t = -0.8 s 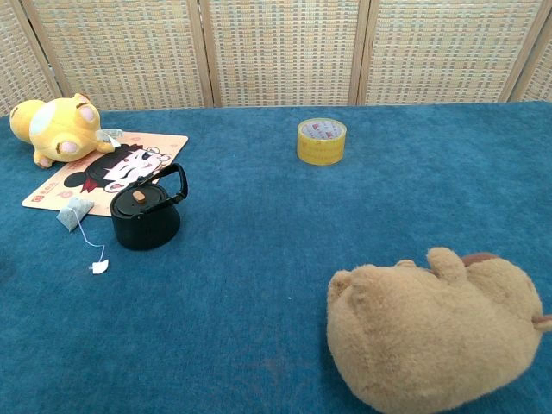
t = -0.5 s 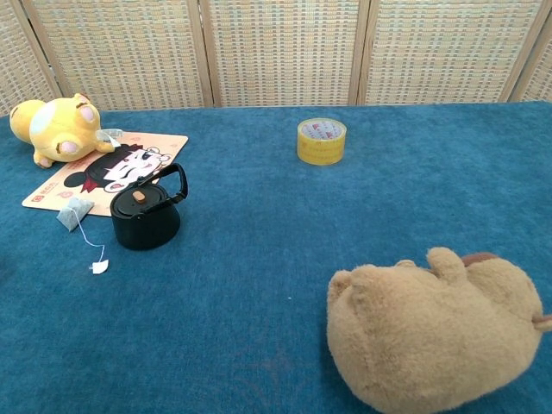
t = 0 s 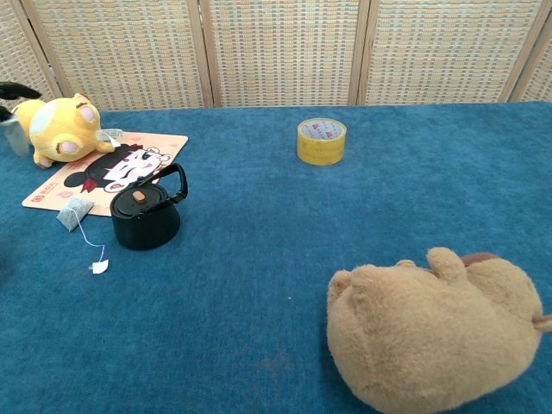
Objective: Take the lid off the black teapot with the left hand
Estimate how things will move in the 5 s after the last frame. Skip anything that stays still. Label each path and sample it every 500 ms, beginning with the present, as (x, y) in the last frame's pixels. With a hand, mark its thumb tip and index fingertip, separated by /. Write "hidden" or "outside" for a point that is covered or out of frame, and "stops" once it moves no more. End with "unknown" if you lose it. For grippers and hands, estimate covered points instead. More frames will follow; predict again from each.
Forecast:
black teapot lid with wooden knob: (139, 201) (139, 201) (139, 201) (139, 201) (139, 201) (138, 199) (123, 178) (72, 196) (37, 238) (43, 257) (38, 263)
five-fingered robot hand: (0, 175)/(23, 154) (94, 176)/(113, 162) (113, 189)/(131, 177) (130, 201)/(146, 189) (134, 204)/(148, 192) (136, 201)/(146, 192) (123, 178)/(131, 170) (72, 195)/(80, 187) (32, 233)/(48, 221) (37, 243)/(61, 229) outside

